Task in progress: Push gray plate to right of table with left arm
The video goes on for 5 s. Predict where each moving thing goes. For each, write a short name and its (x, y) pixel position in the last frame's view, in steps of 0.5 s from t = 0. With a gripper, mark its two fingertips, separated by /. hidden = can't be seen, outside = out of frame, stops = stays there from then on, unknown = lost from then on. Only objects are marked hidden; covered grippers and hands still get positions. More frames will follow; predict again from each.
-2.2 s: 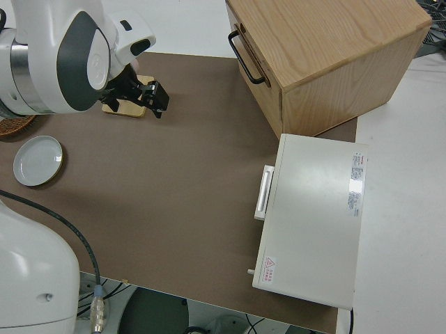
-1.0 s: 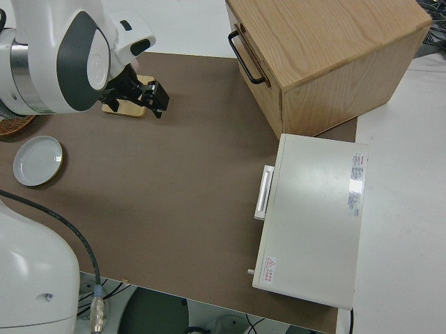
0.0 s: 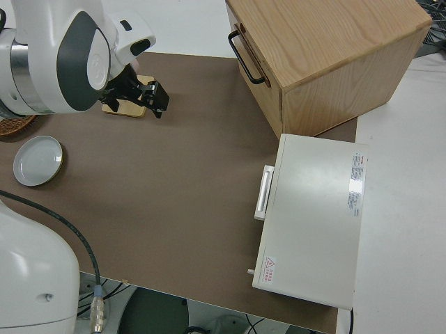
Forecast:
left gripper: outside outside outside outside (15, 159)/(1, 164) (19, 163)/(5, 166) (22, 166)/(8, 169) (23, 167)/(12, 170) (21, 167)/(15, 168) (21, 167)/(19, 168) (25, 168)/(23, 170)

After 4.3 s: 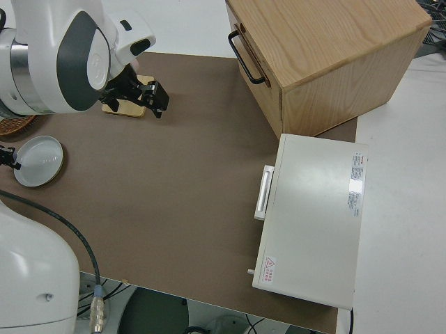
gray plate: (38, 161) (42, 163) (46, 165) (54, 167) (72, 171) (90, 174) (105, 178) (116, 182) (130, 184) (138, 186) (143, 187)
left gripper: (19, 166)/(17, 168) (23, 167)/(21, 169) (27, 168)/(25, 170) (35, 171)/(33, 173) (52, 175)/(50, 177) (69, 180)/(68, 182) (83, 184)/(82, 186) (93, 188)/(92, 190) (107, 191)/(106, 193) (115, 193)/(114, 195) (121, 194)/(120, 196)

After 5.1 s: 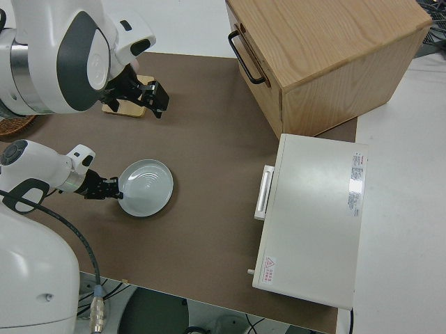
left gripper: (123, 195)/(121, 197) (124, 192)/(113, 195) (124, 189)/(104, 194) (109, 177)/(85, 183) (83, 160)/(58, 165) (57, 143)/(32, 147) outside outside outside outside outside

